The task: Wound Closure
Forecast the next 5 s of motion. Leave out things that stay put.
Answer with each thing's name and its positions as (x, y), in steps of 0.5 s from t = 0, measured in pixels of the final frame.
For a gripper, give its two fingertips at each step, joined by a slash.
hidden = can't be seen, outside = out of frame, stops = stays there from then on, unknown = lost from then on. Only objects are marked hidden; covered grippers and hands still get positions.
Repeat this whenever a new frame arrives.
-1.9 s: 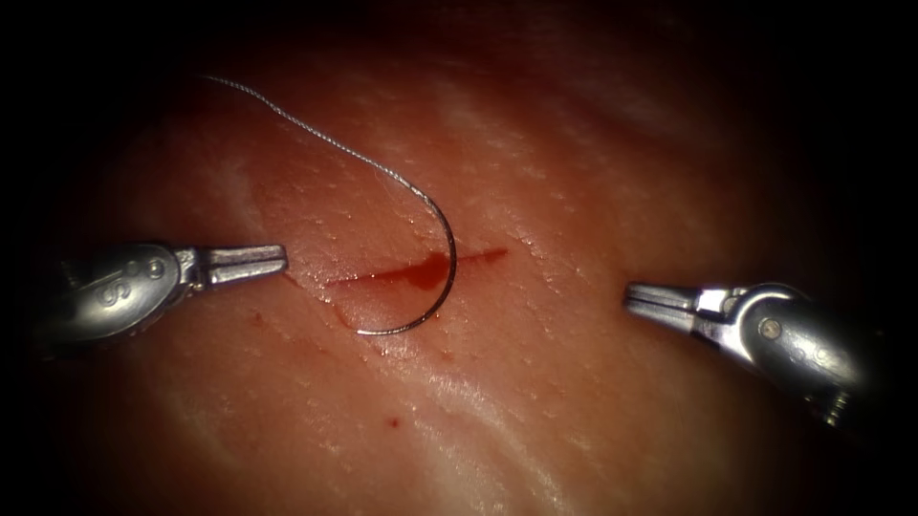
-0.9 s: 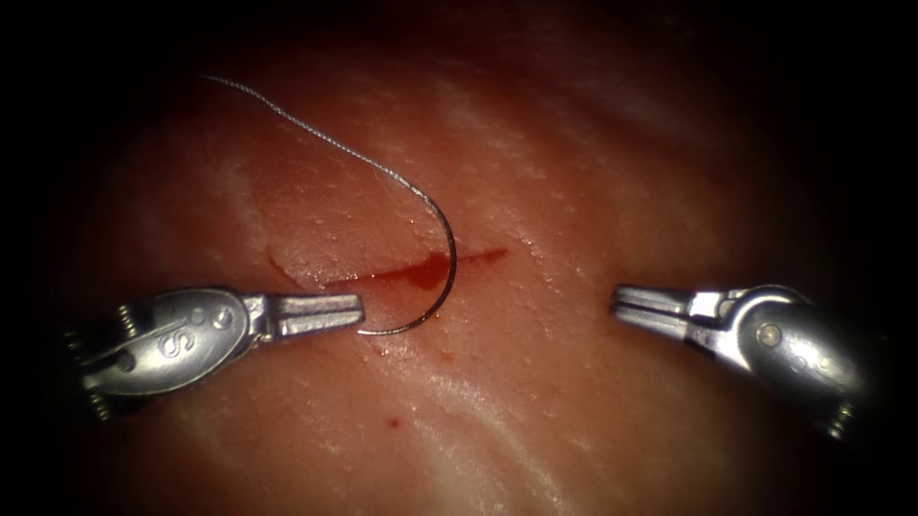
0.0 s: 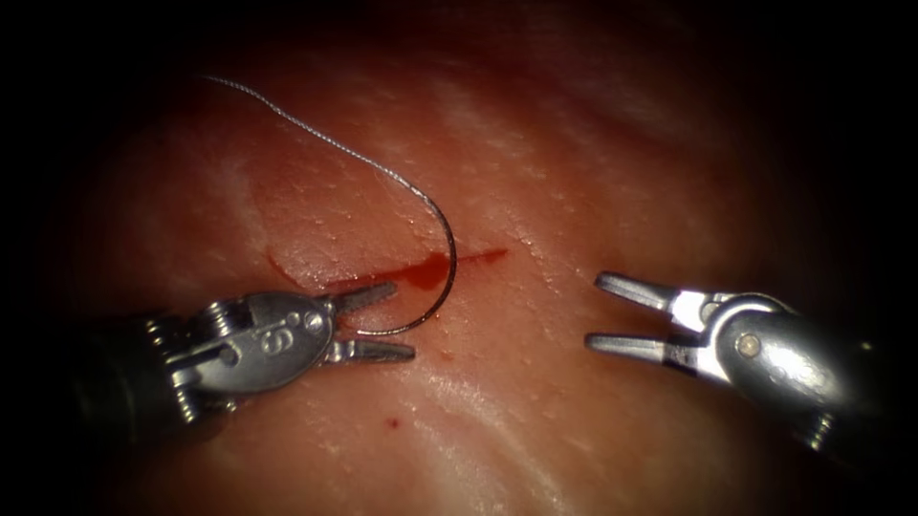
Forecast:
curved suture needle: (435, 272) (435, 272) (436, 269) (437, 266) (432, 252) (425, 236) (430, 237) (435, 238) (431, 239) (425, 240) (425, 246)
blue-grey suture thread: (308, 128) (308, 128) (312, 122) (317, 115) (322, 90) (327, 62) (332, 63) (338, 64) (326, 70) (310, 77) (300, 106)
left gripper: (396, 290)/(415, 353) (405, 293)/(424, 355) (408, 301)/(421, 346) (409, 311)/(416, 334) (395, 298)/(400, 317) (377, 280)/(382, 300) (379, 283)/(383, 303) (380, 286)/(385, 306) (376, 285)/(382, 306) (371, 283)/(376, 304) (380, 269)/(388, 308)
right gripper: (597, 280)/(585, 341) (595, 283)/(584, 345) (594, 287)/(583, 348) (591, 290)/(581, 352) (587, 253)/(571, 325) (581, 206)/(558, 291) (532, 180)/(511, 258) (483, 153)/(464, 226) (451, 159)/(437, 213) (423, 172)/(415, 205) (415, 182)/(411, 207)

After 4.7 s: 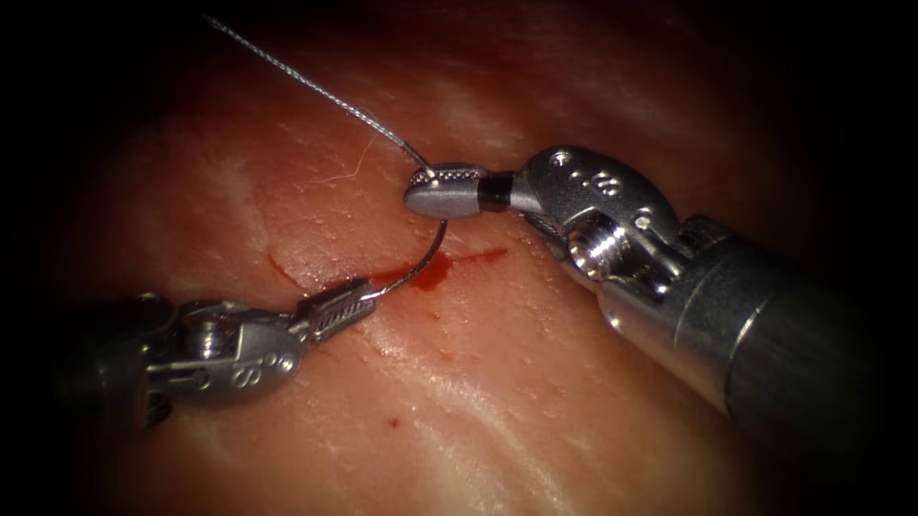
curved suture needle: (423, 241) (426, 249) (419, 259) (402, 273) (396, 281) (393, 287) (390, 294) (389, 298) (395, 288) (403, 271) (407, 265)
blue-grey suture thread: (304, 80) (298, 123) (280, 177) (252, 241) (247, 286) (247, 315) (238, 339) (227, 358) (210, 353) (205, 343) (208, 344)
left gripper: (369, 282)/(374, 304) (388, 260)/(398, 311) (387, 227)/(397, 315) (379, 206)/(378, 317) (399, 224)/(387, 310) (410, 246)/(398, 301) (422, 285)/(415, 315) (427, 302)/(422, 322) (437, 297)/(432, 311) (445, 281)/(442, 292) (449, 272)/(446, 286)
right gripper: (412, 178)/(406, 202) (417, 185)/(414, 211) (419, 191)/(418, 220) (414, 198)/(418, 228) (410, 208)/(419, 238) (409, 217)/(419, 249) (406, 227)/(417, 260) (402, 241)/(415, 272) (414, 197)/(425, 277) (429, 148)/(421, 262) (424, 133)/(405, 242)

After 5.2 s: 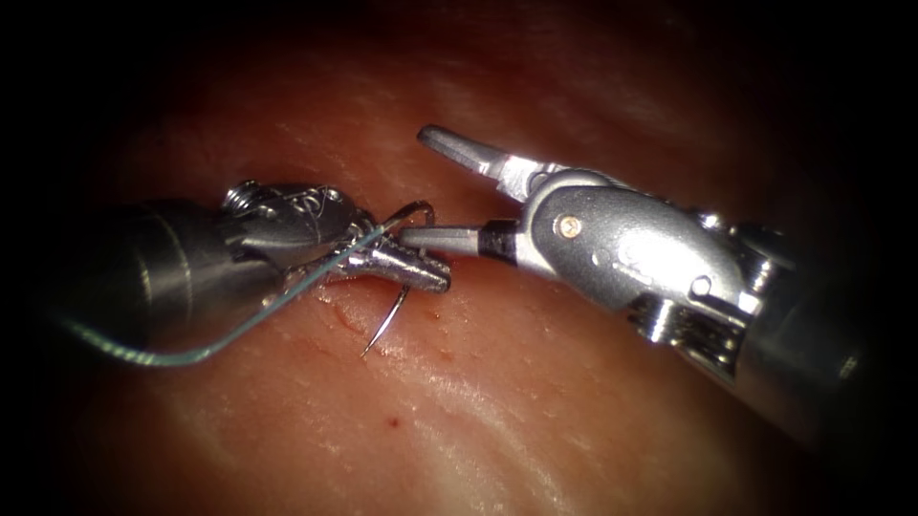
curved suture needle: (407, 267) (413, 267) (419, 267) (425, 267) (480, 221) (446, 198) (422, 190) (402, 184) (394, 188) (380, 188) (369, 189)
blue-grey suture thread: (208, 345) (215, 355) (222, 365) (229, 376) (333, 390) (356, 380) (343, 368) (332, 358) (329, 357) (327, 349) (326, 341)
left gripper: (450, 272)/(448, 287) (456, 270)/(454, 285) (462, 268)/(460, 283) (468, 265)/(466, 281) (389, 208)/(394, 355) (384, 268)/(403, 381) (403, 305)/(410, 367) (416, 339)/(415, 357) (411, 351)/(410, 361) stops
right gripper: (419, 133)/(400, 236) (414, 147)/(399, 226) (408, 160)/(398, 216) (403, 173)/(397, 206) (445, 153)/(446, 183) (429, 145)/(427, 173) (403, 142)/(402, 169) (380, 140)/(380, 167) (372, 145)/(373, 171) (356, 147)/(357, 171) (343, 149)/(344, 172)

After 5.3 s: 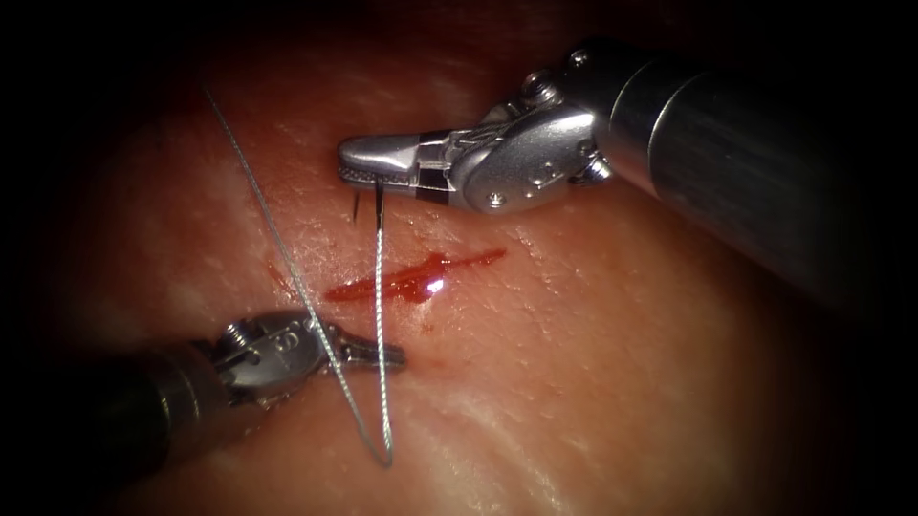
curved suture needle: (366, 191) (366, 196) (360, 215) (363, 206) (366, 196) (354, 206) (345, 212) (348, 207) (351, 205) (353, 210) (356, 219)
blue-grey suture thread: (326, 337) (330, 315) (330, 322) (333, 320) (336, 318) (338, 286) (339, 259) (336, 251) (331, 234) (323, 208) (319, 193)
right gripper: (339, 151)/(340, 173) (334, 158)/(336, 179) (327, 188)/(328, 206) (334, 173)/(336, 195) (341, 158)/(344, 183) (316, 161)/(320, 186) (297, 160)/(301, 184) (302, 140)/(306, 164) (306, 127)/(308, 150) (306, 128)/(308, 150) (308, 141)/(309, 162)

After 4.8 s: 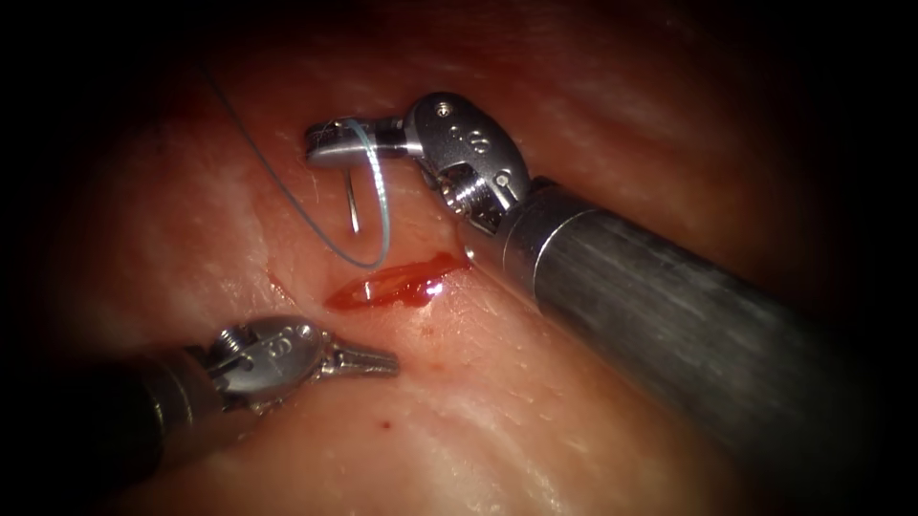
curved suture needle: (354, 214) (358, 230) (363, 258) (362, 261) (362, 262) (365, 259) (369, 268) (366, 276) (363, 274) (364, 269) (366, 267)
blue-grey suture thread: (318, 198) (320, 190) (316, 202) (304, 221) (294, 229) (294, 193) (294, 171) (286, 184) (294, 170) (300, 158) (303, 155)
left gripper: (397, 360)/(397, 371) (397, 360)/(397, 371) (396, 361)/(396, 373) (395, 360)/(395, 372) (394, 360)/(394, 371) (394, 361)/(394, 372) (393, 361)/(393, 373) (393, 361)/(393, 374) (377, 350)/(383, 397) (354, 334)/(360, 414) (373, 302)/(384, 419)
right gripper: (306, 135)/(307, 155) (310, 158)/(312, 179) (312, 197)/(315, 220) (307, 177)/(315, 225) (304, 165)/(314, 228) (308, 181)/(314, 220) (313, 203)/(316, 221) (334, 181)/(333, 235) (374, 138)/(381, 194) (429, 152)/(436, 211) (478, 173)/(483, 234)

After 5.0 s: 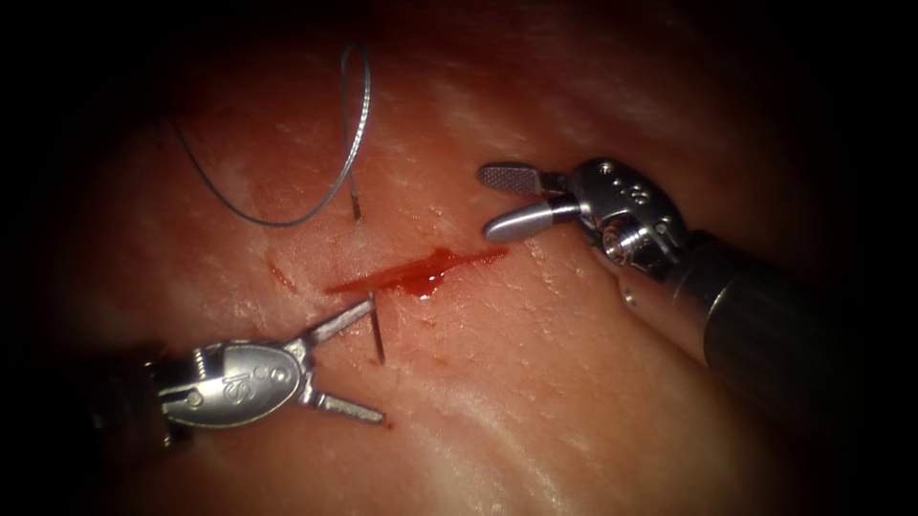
curved suture needle: (366, 267) (366, 267) (370, 306) (389, 363) (404, 351) (383, 196) (372, 134) (386, 235) (394, 261) stops
blue-grey suture thread: (303, 155) (303, 155) (314, 164) (310, 202) (297, 230) (303, 173) (321, 159) (327, 170) (327, 176) stops
left gripper: (373, 302)/(384, 419) (394, 281)/(404, 387) (403, 330)/(407, 385) (425, 397)/(424, 421) (444, 391)/(443, 416) (429, 235)/(433, 263) (421, 170)/(428, 201) (423, 269)/(426, 297) (431, 315)/(434, 340) (433, 320)/(436, 344) (439, 323)/(441, 347)
right gripper: (478, 173)/(483, 234) (486, 181)/(493, 242) (484, 190)/(491, 251) (478, 200)/(486, 262) (472, 210)/(478, 272) (468, 215)/(473, 278) (468, 215)/(472, 275) (469, 205)/(473, 254) (448, 198)/(447, 232) (414, 208)/(408, 238) (388, 215)/(380, 248)

